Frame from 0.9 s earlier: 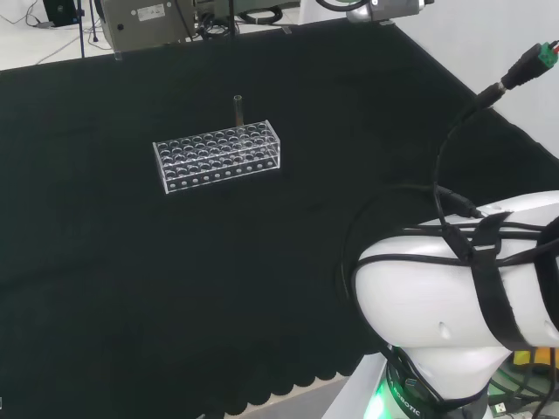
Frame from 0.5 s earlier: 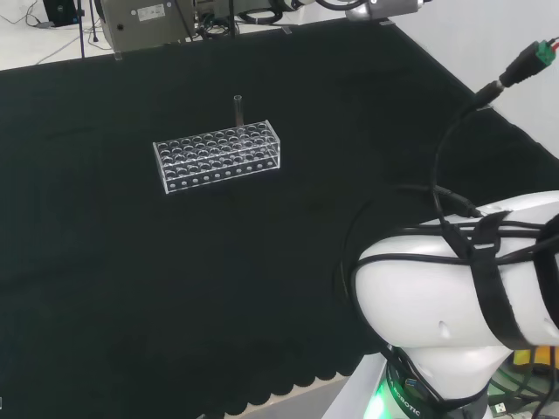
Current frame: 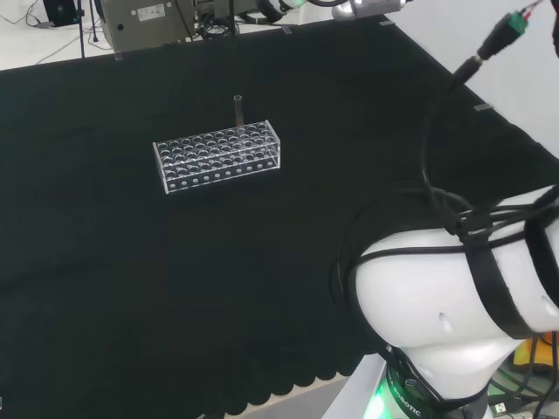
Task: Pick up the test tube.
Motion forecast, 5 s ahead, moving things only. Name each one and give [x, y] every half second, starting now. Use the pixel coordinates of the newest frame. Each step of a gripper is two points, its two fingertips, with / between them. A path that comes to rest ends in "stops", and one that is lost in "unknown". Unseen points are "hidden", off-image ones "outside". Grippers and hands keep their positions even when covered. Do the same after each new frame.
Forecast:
robot gripper: [268, 21]/[261, 8] [256, 28]/[251, 13] [244, 34]/[240, 17] [236, 53]/[234, 35] [228, 71]/[228, 52] [230, 88]/[231, 68] [236, 104]/[236, 83] [238, 113]/[238, 92] [238, 118]/[238, 97] [236, 117]/[236, 101] [235, 115]/[236, 106]

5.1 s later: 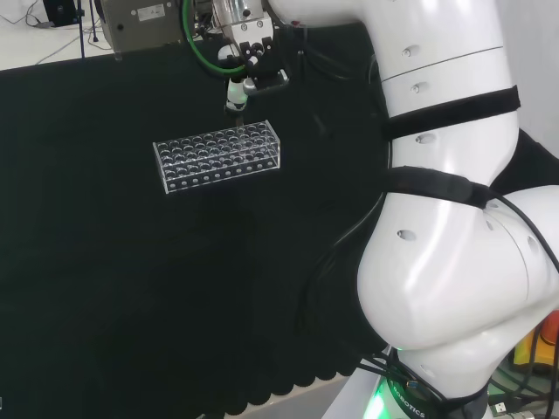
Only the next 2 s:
glass test tube: [240, 125] [239, 120] [238, 116] [238, 112] [238, 92]
robot gripper: [235, 114]/[236, 107] [235, 109]/[236, 103] [236, 104]/[236, 98] [236, 100]/[237, 93] [237, 80]/[238, 74]

